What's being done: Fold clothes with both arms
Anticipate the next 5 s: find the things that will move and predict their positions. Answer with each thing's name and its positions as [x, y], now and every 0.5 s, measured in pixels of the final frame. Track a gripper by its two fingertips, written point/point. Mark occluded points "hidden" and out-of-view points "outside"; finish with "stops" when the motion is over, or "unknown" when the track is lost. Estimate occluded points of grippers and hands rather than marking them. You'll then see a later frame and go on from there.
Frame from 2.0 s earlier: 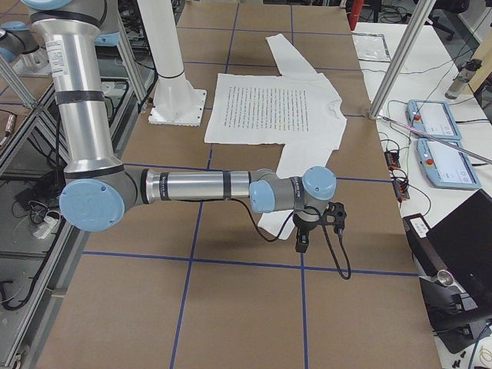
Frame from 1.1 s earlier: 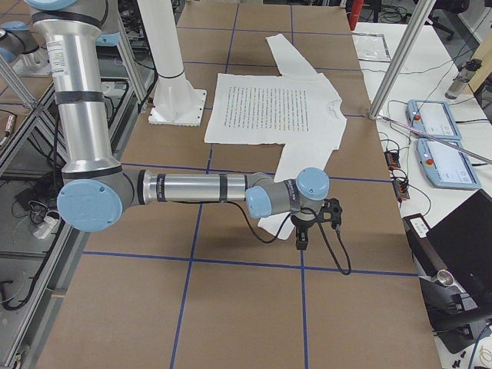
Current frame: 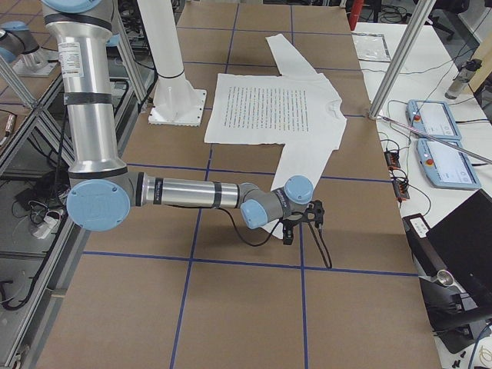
white long-sleeved shirt: [283, 121] [283, 121] [283, 121] [283, 120] [283, 119] [283, 118] [282, 115] [280, 109] [279, 105] stops
robot's right gripper: [285, 217]/[286, 239] [285, 221]/[283, 241] [286, 225]/[284, 242] [284, 231]/[283, 240] [286, 228]/[286, 228] [291, 193]/[291, 193] [297, 141]/[296, 141] [304, 85]/[304, 85] [296, 61]/[296, 61] [294, 58]/[294, 59] [298, 52]/[293, 60]

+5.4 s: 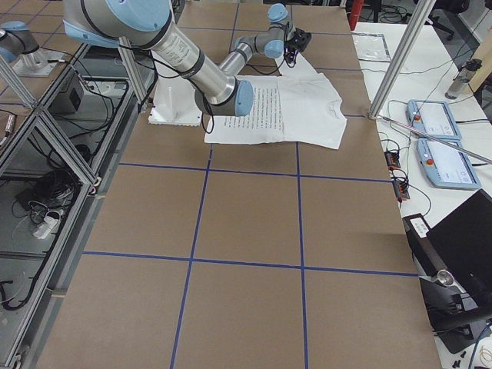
robot's left gripper: [282, 11]/[282, 16] [283, 22]/[282, 27] [280, 30]/[279, 34] [278, 33]/[277, 37] [279, 36]/[279, 37] [284, 35]/[284, 35] [289, 47]/[289, 47] [297, 79]/[297, 79] [294, 111]/[294, 111] [291, 121]/[291, 121] [291, 121]/[293, 122]
robot's right gripper: [306, 50]/[296, 64] [315, 76]/[304, 92] [311, 87]/[300, 104] [311, 88]/[300, 105] [311, 87]/[300, 104] [311, 89]/[300, 106] [312, 113]/[302, 131] [308, 135]/[300, 154] [306, 141]/[299, 161] stops

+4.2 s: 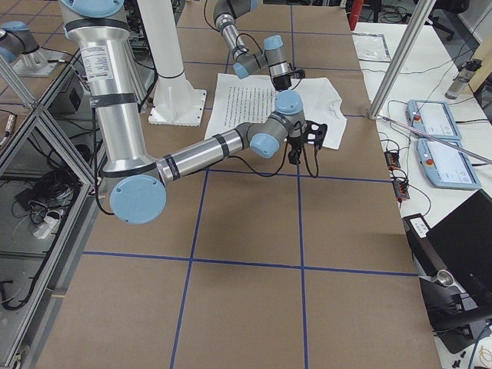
robot's left gripper: [291, 118]/[291, 118] [292, 122]/[292, 122] [288, 116]/[291, 118] [279, 95]/[281, 95] [274, 76]/[276, 75] [273, 74]/[276, 74] [274, 74]/[276, 74] [273, 74]/[276, 74] [274, 73]/[276, 74] [273, 73]/[275, 73] [268, 67]/[271, 68]
robot's right gripper: [305, 142]/[298, 162] [306, 144]/[298, 163] [297, 137]/[290, 156] [261, 126]/[251, 142] [231, 123]/[220, 136] [219, 125]/[207, 136] [217, 130]/[205, 140] [214, 133]/[203, 142] [211, 136]/[203, 143] [206, 139]/[206, 139] [205, 132]/[205, 132]

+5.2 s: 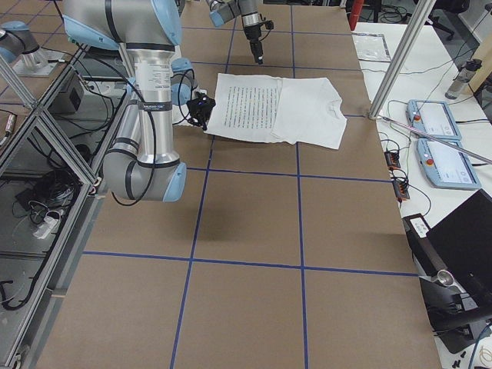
robot's left gripper: [258, 64]/[261, 66] [229, 72]/[233, 77] [219, 71]/[223, 78] [216, 72]/[219, 79] [215, 73]/[218, 79] [217, 73]/[220, 79] [219, 74]/[220, 77] [219, 72]/[219, 72] [216, 65]/[216, 65] [211, 64]/[211, 64] [225, 60]/[225, 60]
robot's right gripper: [205, 130]/[205, 130] [205, 130]/[205, 131] [206, 131]/[206, 131] [206, 131]/[206, 131] [206, 131]/[206, 131] [206, 131]/[206, 131] [206, 131]/[206, 131] [207, 130]/[207, 130] [201, 125]/[201, 125] [195, 126]/[195, 126] [215, 116]/[215, 116]

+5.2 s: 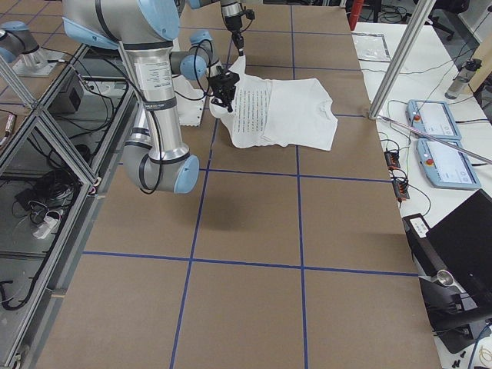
white long-sleeved shirt: [279, 109] [290, 110] [297, 111] stops
robot's left gripper: [241, 57]/[241, 57] [282, 55]/[282, 55] [307, 60]/[307, 60] [317, 72]/[317, 72] [318, 74]/[318, 74] [319, 73]/[320, 74] [321, 69]/[323, 71] stops
robot's right gripper: [230, 113]/[230, 113] [271, 122]/[271, 122] [307, 133]/[307, 133] [321, 140]/[321, 140] [325, 143]/[325, 144] [329, 135]/[325, 141] [311, 129]/[304, 137] [287, 132]/[277, 141] [279, 137]/[269, 145] [275, 138]/[266, 146] [268, 143]/[267, 143]

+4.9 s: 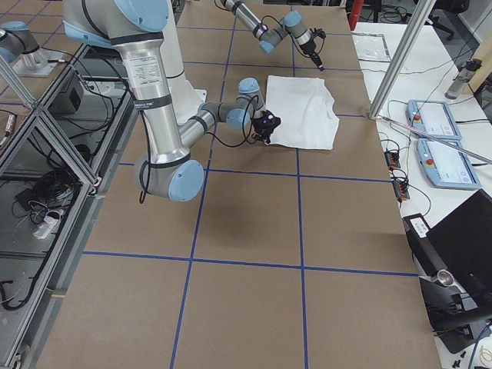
white long-sleeved shirt: [301, 113] [281, 119] [262, 125] [251, 128] [243, 129] [241, 129] [245, 127] [249, 126] [256, 122] [268, 117] [280, 111]
robot's left gripper: [320, 69]/[322, 71] [320, 69]/[322, 71] [307, 75]/[309, 76] [284, 76]/[287, 76] [262, 81]/[267, 84] [250, 86]/[255, 90] [246, 90]/[250, 93] [254, 91]/[254, 91] [284, 83]/[284, 83] [316, 83]/[316, 83] [317, 79]/[320, 80]
robot's right gripper: [269, 142]/[267, 144] [249, 139]/[249, 139] [210, 132]/[210, 132] [181, 126]/[181, 126] [201, 120]/[193, 126] [252, 114]/[239, 125] [263, 116]/[251, 127] [263, 115]/[251, 127] [263, 114]/[251, 126] [260, 108]/[249, 120] [252, 105]/[241, 118]

